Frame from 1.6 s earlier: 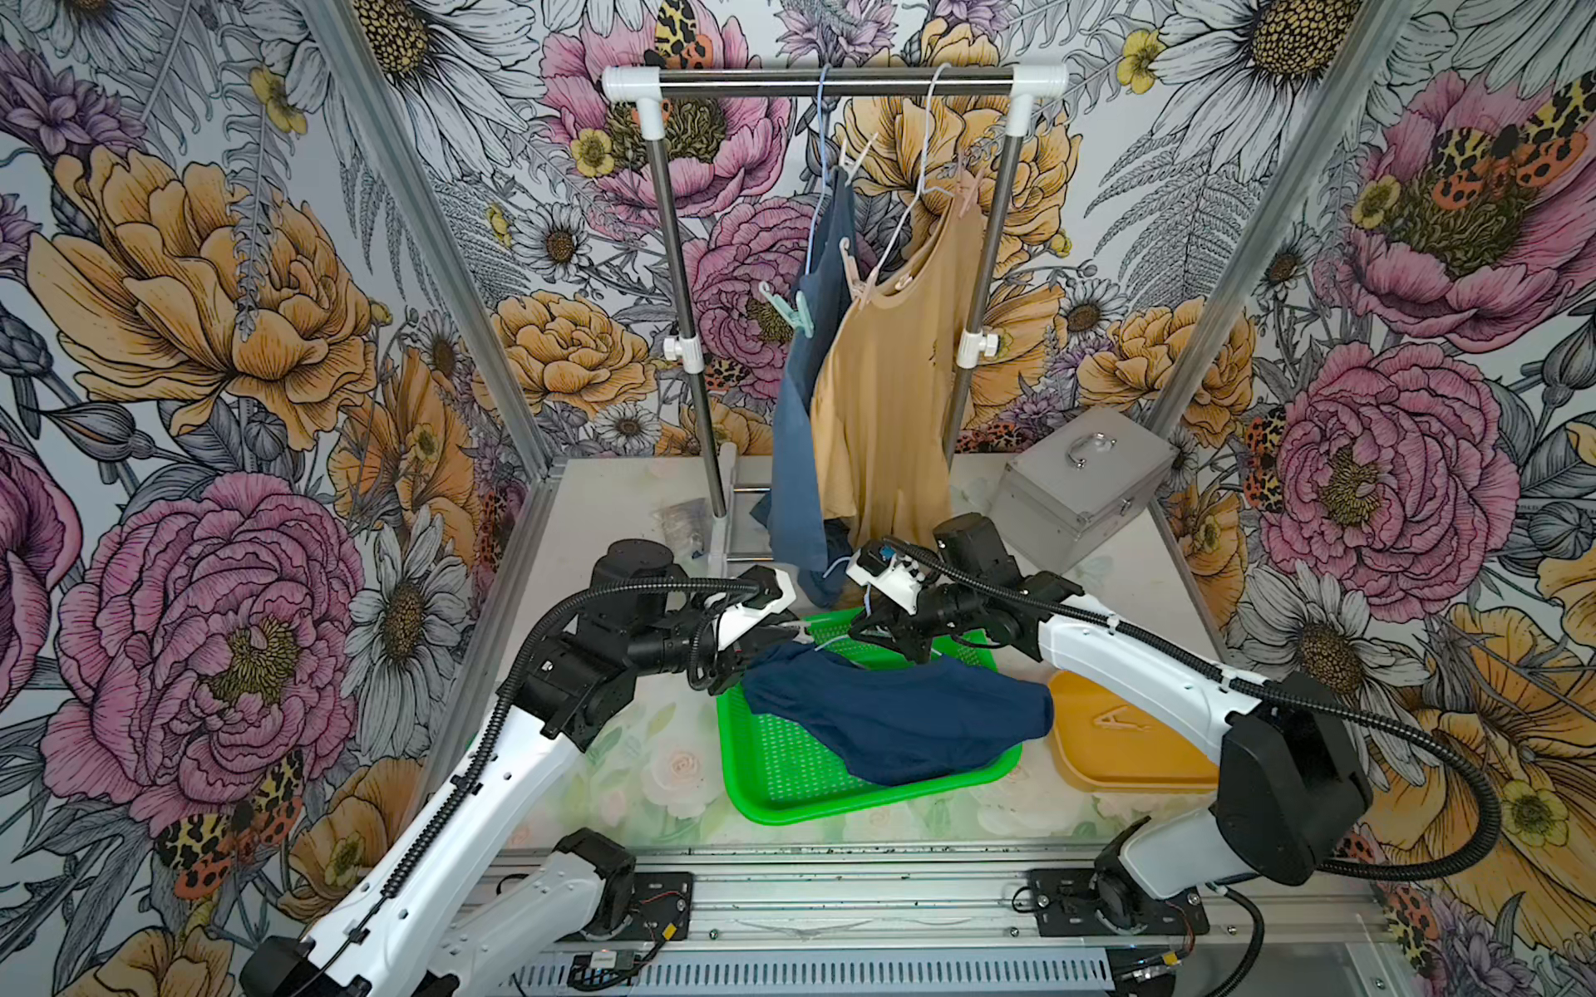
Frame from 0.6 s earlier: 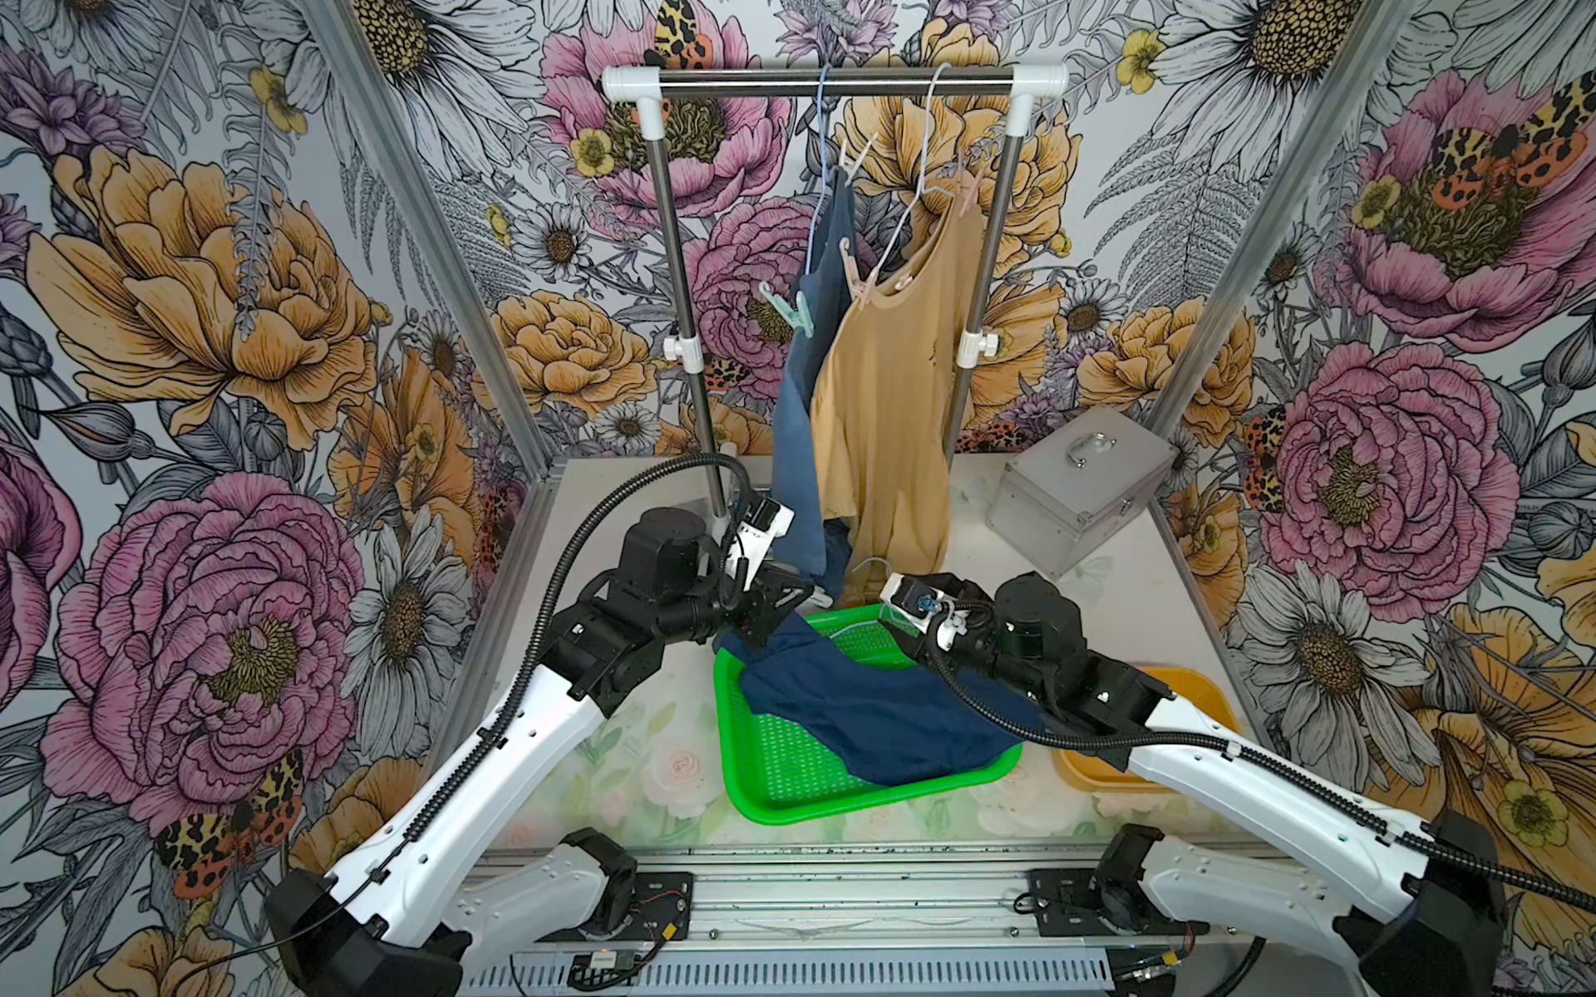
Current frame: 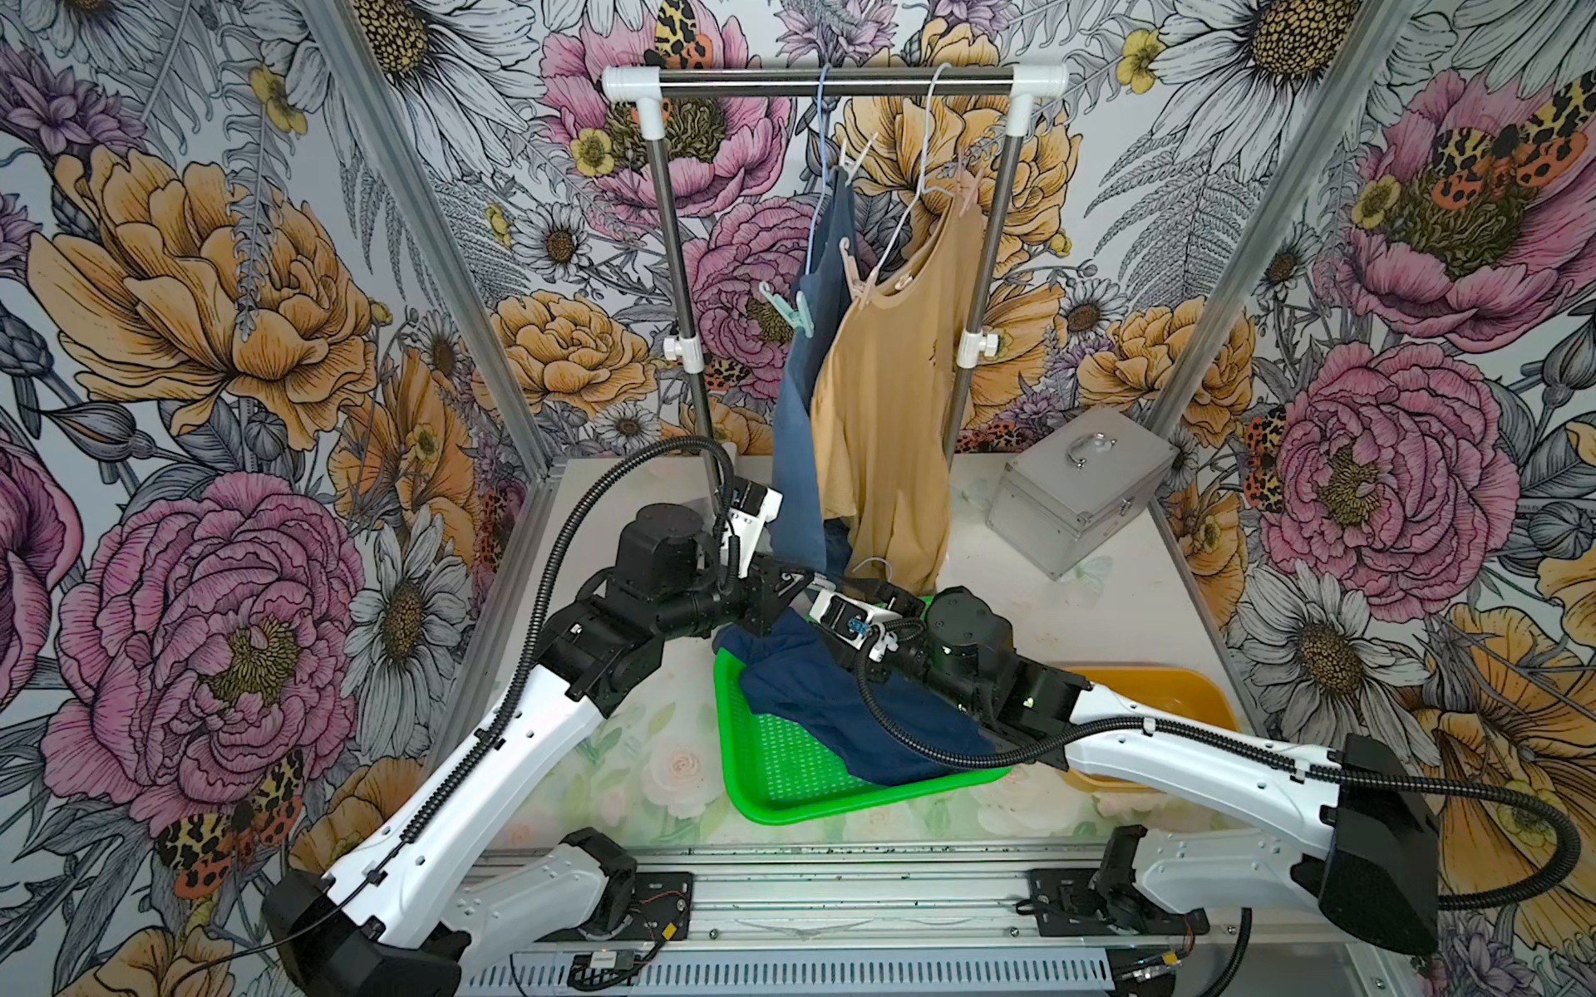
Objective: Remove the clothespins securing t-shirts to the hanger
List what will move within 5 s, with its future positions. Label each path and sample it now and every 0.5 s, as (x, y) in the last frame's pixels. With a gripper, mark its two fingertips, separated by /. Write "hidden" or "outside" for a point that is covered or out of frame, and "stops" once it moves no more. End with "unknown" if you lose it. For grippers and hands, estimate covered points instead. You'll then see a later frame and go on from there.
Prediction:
robot's left gripper: (802, 570)/(812, 575) (802, 570)/(812, 574) (794, 565)/(817, 576) (796, 559)/(828, 578) (891, 587)/(921, 619) (966, 617)/(992, 655) (1034, 631)/(1056, 669) (1048, 656)/(1069, 692) (1046, 660)/(1067, 696) (1052, 653)/(1074, 690) (1039, 634)/(1062, 670)
robot's right gripper: (813, 620)/(837, 577) (800, 591)/(816, 565) (802, 581)/(808, 571) (877, 566)/(883, 557) (980, 591)/(987, 582) (1063, 629)/(1071, 623) (1099, 691)/(1108, 686) (1095, 733)/(1103, 728) (1091, 734)/(1098, 730) (1082, 732)/(1098, 722) (1096, 691)/(1121, 680)

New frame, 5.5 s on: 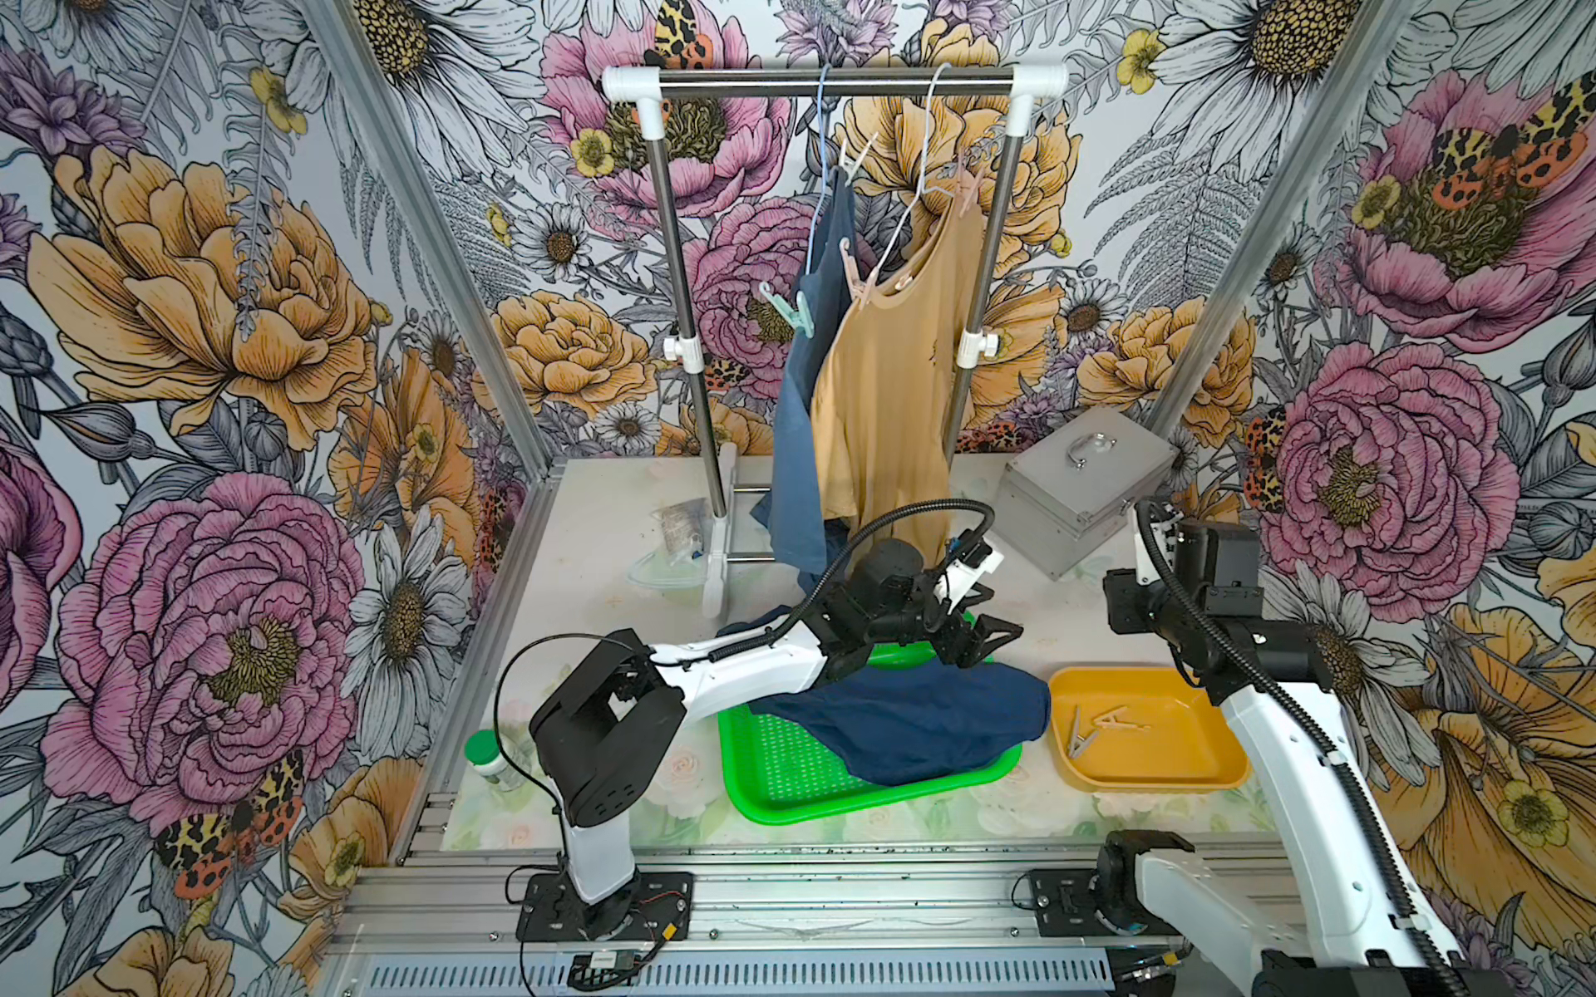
robot's left gripper: (994, 596)/(1020, 632) (963, 589)/(994, 625) (915, 573)/(950, 606) (833, 570)/(872, 603) (796, 597)/(834, 628) (780, 602)/(819, 632) (779, 608)/(818, 638) (780, 606)/(819, 637) (765, 600)/(806, 629) (761, 599)/(802, 630) (751, 580)/(793, 617)
robot's right gripper: (1105, 582)/(1144, 580) (1026, 584)/(1069, 586) (951, 617)/(983, 614) (915, 630)/(943, 626) (894, 621)/(920, 613) (871, 624)/(895, 614) (890, 622)/(913, 611) (877, 650)/(896, 640) (860, 630)/(874, 622) (863, 619)/(865, 617) (880, 599)/(881, 597)

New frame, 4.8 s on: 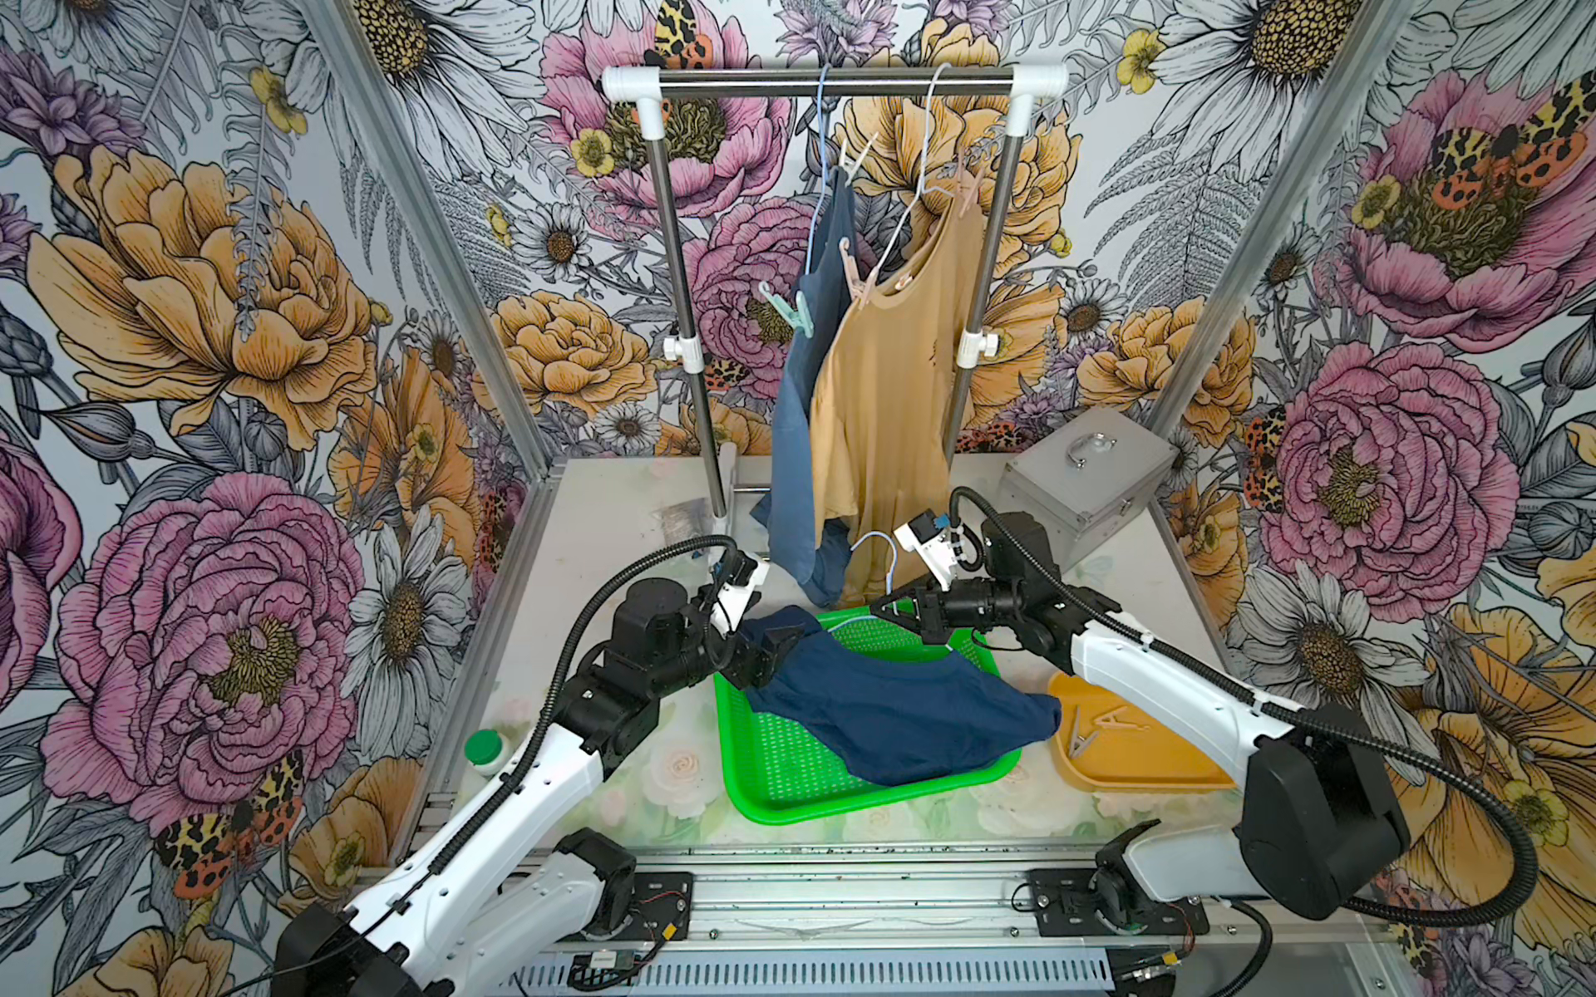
navy t-shirt: (898, 700) (899, 692) (900, 683) (900, 675) (900, 672) (896, 665) (885, 653) (891, 657) (887, 676) (879, 698) (884, 711)
light blue wire hanger: (890, 623) (896, 608) (902, 592) (908, 578) (911, 574) (917, 563) (928, 545) (926, 521) (925, 477) (925, 428) (989, 471)
robot's left gripper: (760, 597)/(800, 630) (727, 553)/(770, 594) (706, 549)/(749, 589) (724, 562)/(757, 603) (754, 586)/(765, 601) (741, 572)/(742, 573) (695, 545)/(696, 546) (730, 545)/(731, 545) (770, 545)/(771, 546) (825, 615)/(825, 616) (848, 687)/(855, 693)
robot's right gripper: (873, 607)/(874, 605) (889, 583)/(890, 580) (895, 560)/(896, 557) (898, 556)/(899, 553) (899, 551)/(900, 548) (906, 552)/(907, 548) (972, 533)/(973, 529) (986, 516)/(987, 512) (957, 450)/(959, 447) (977, 406)/(978, 403) (1024, 470)/(1026, 467)

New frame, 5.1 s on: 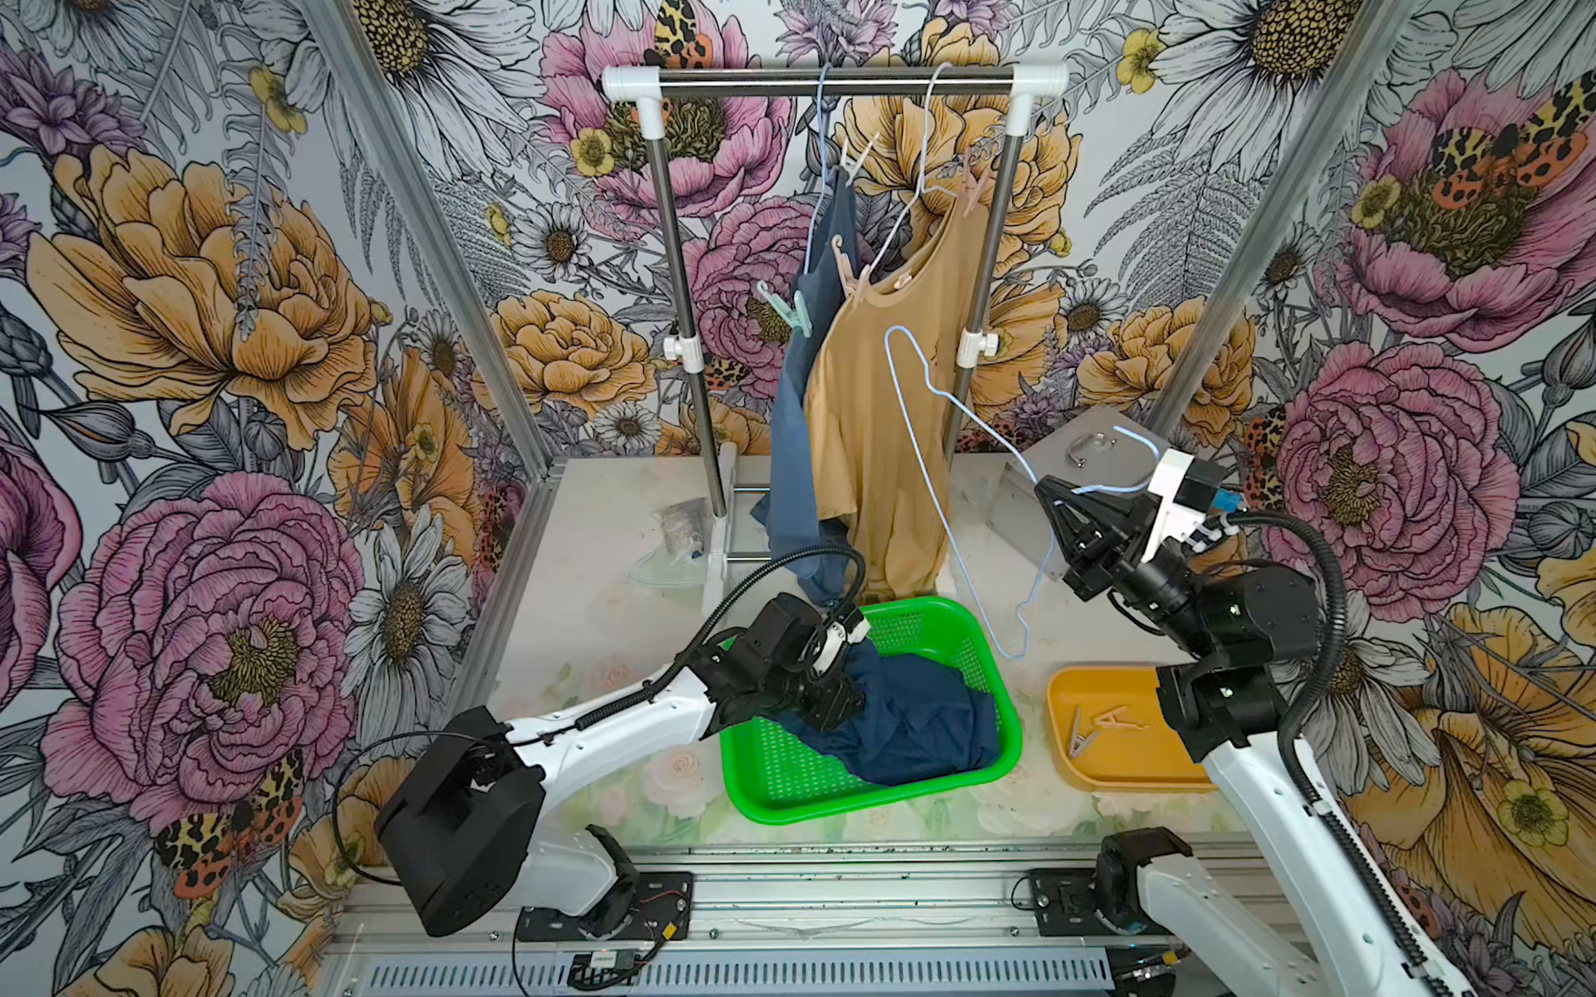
light blue wire hanger: (1005, 484) (1035, 536) (1070, 586) (1070, 633) (1055, 636) (1051, 637) (1054, 641) (1036, 623) (1011, 602) (1010, 597) (1025, 590)
robot's left gripper: (846, 689)/(865, 703) (822, 644)/(864, 677) (844, 557)/(883, 617) (968, 525)/(976, 567) (1036, 568)/(1035, 594) (1039, 567)/(1038, 589) (1033, 574)/(1032, 581) (1007, 562)/(1007, 567) (985, 542)/(985, 546) stops
robot's right gripper: (1041, 483)/(1043, 480) (1065, 523)/(1068, 522) (1096, 546)/(1099, 546) (1088, 580)/(1092, 580) (1050, 581)/(1053, 581) (1035, 579)/(1038, 579) (1033, 578)/(1037, 578) (1025, 579)/(1049, 578) (1043, 596)/(1072, 589) (1067, 635)/(1090, 629) (1079, 638)/(1082, 638)

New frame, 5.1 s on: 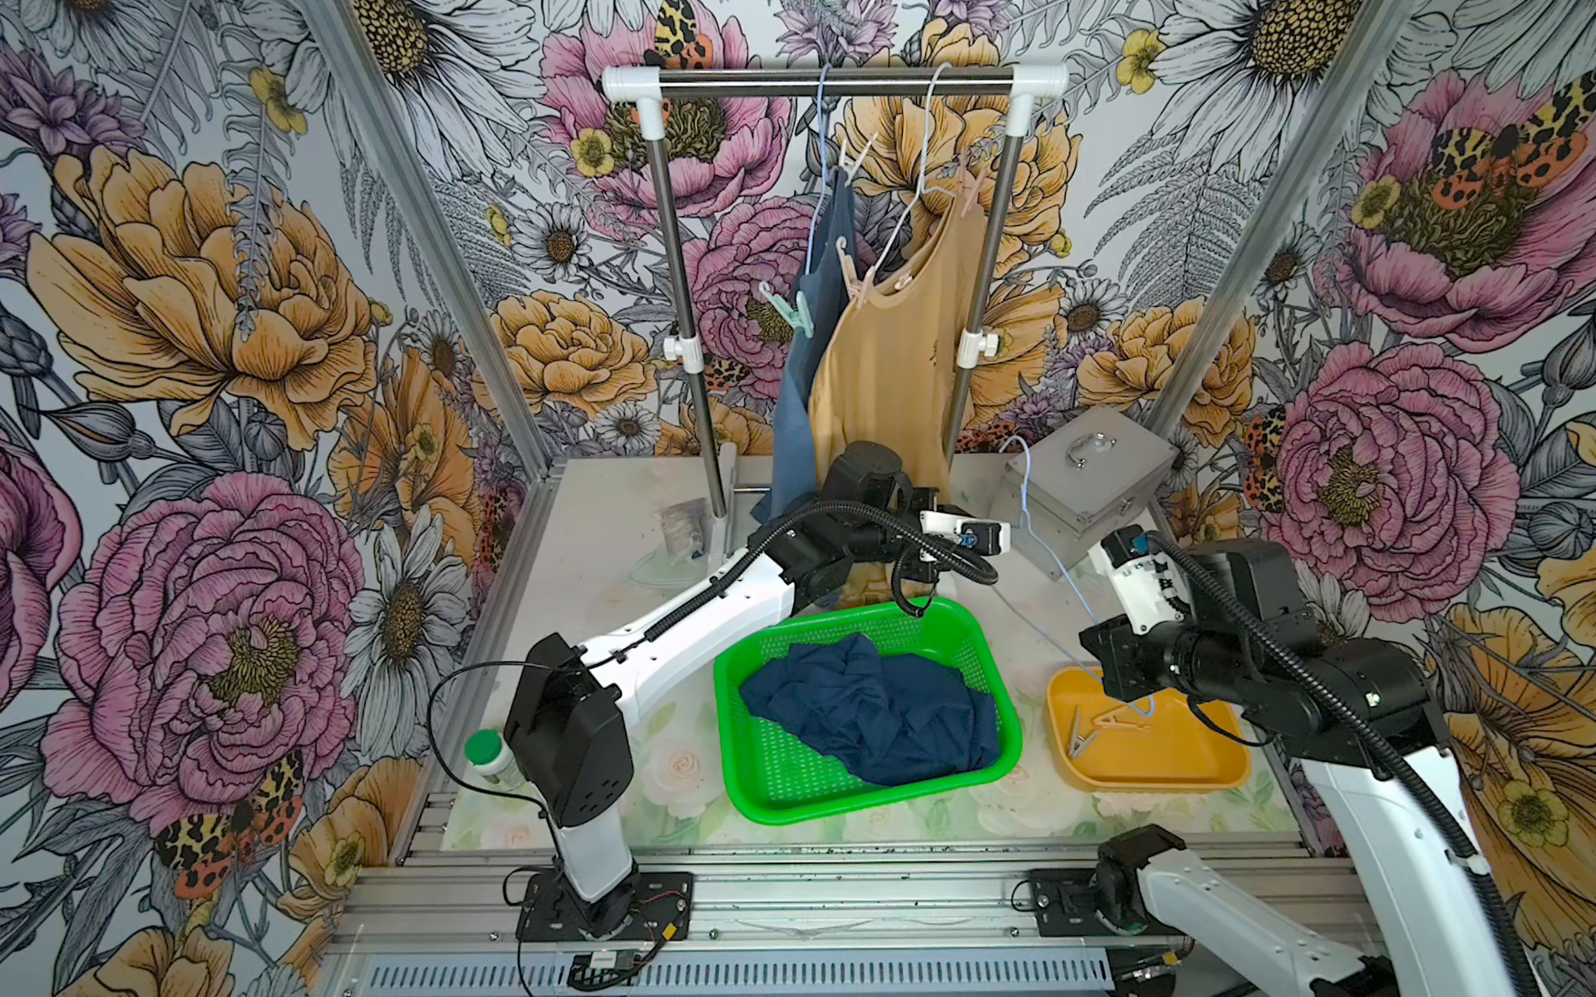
light blue wire hanger: (1028, 588) (1077, 543) (1163, 393) (1076, 283) (890, 244) (797, 244) (732, 246) (767, 229) (810, 224) (848, 214) (851, 207)
robot's left gripper: (986, 523)/(985, 539) (992, 507)/(996, 566) (908, 483)/(937, 546) (805, 453)/(851, 507) (737, 465)/(790, 510) (692, 465)/(750, 503) (671, 466)/(731, 500) (679, 462)/(737, 495) (688, 462)/(744, 494) stops
robot's right gripper: (1083, 638)/(1086, 637) (1127, 614)/(1130, 614) (1192, 509)/(1196, 509) (1122, 387)/(1124, 387) (878, 382)/(882, 381) (792, 382)/(795, 382) (735, 374)/(738, 374) (769, 314)/(772, 315) (808, 333)/(811, 333) (880, 320)/(883, 319) (845, 323)/(849, 323)

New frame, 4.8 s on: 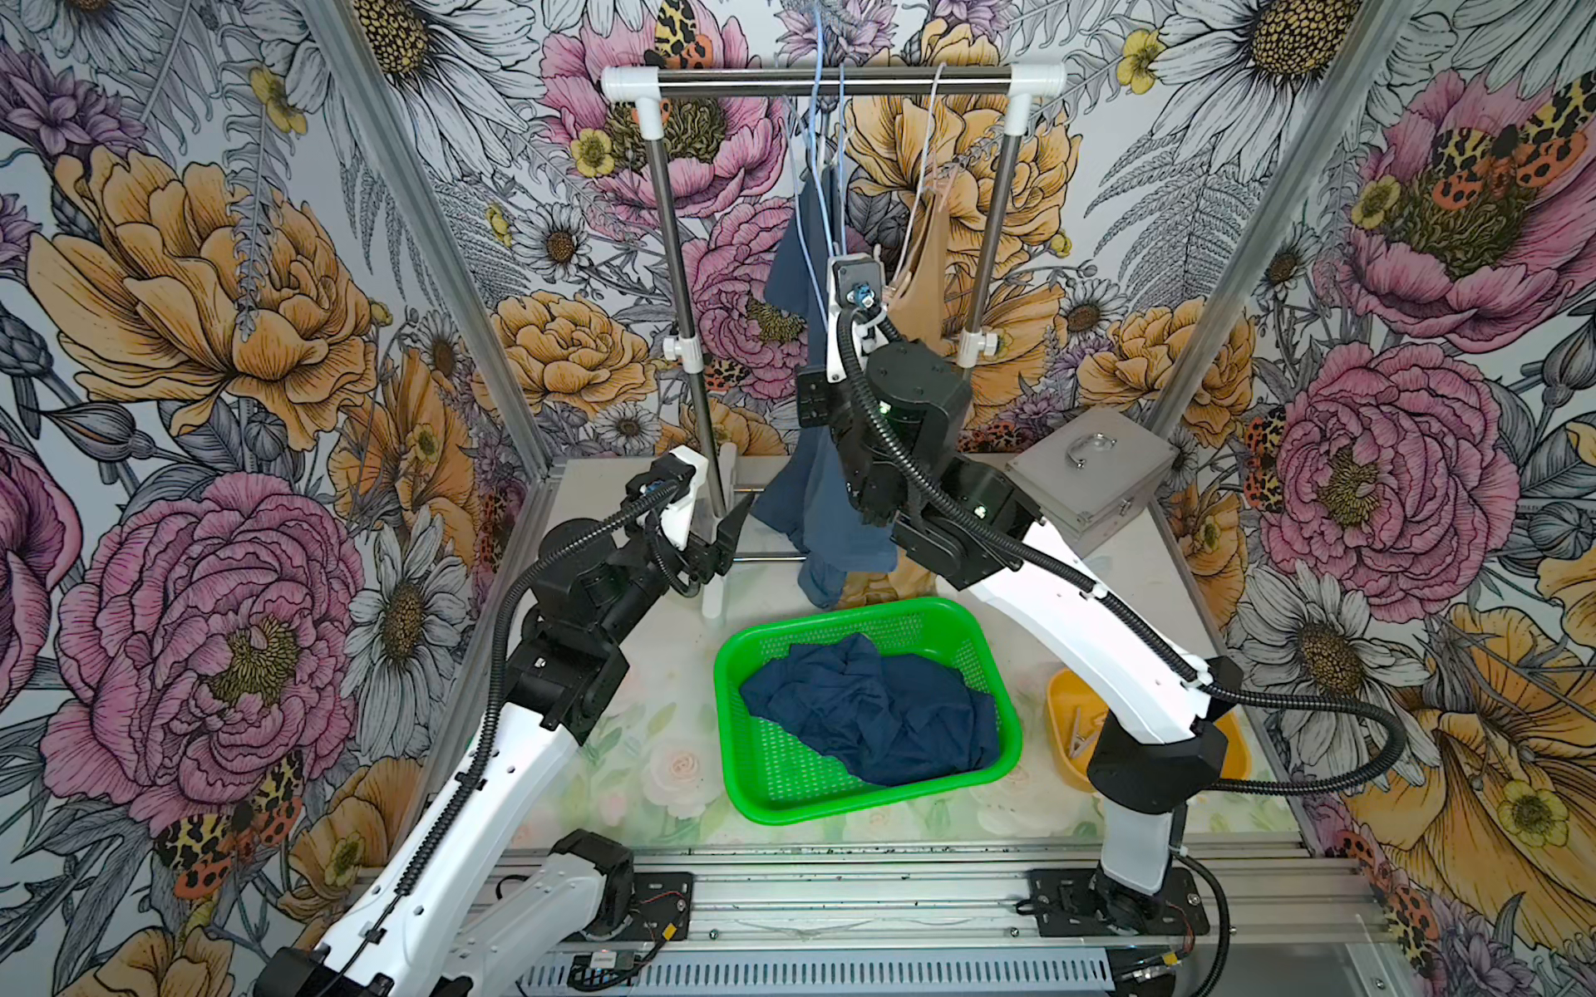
light blue wire hanger: (821, 204) (898, 212) (945, 212) (842, 222) (859, 214) (873, 216) (875, 223) (877, 228) (884, 233) (882, 240) (874, 244)
slate blue t-shirt on hanger: (830, 399) (845, 394) (880, 391) stops
robot's left gripper: (696, 462)/(752, 495) (696, 462)/(752, 495) (708, 465)/(762, 499) (711, 466)/(765, 500) (722, 428)/(777, 462) (730, 416)/(784, 450) (745, 417)/(797, 452) (761, 420)/(813, 456) (778, 421)/(829, 460) (825, 419)/(874, 463) (852, 414)/(901, 460)
robot's right gripper: (839, 316)/(842, 316) (907, 332)/(910, 332) (940, 322)/(944, 322) (835, 329)/(838, 329) (844, 301)/(848, 302) (859, 309)/(861, 310) (826, 330)/(879, 331) (837, 371)/(922, 370) (864, 410)/(953, 405) (974, 423)/(1039, 420) (979, 374)/(1049, 372)

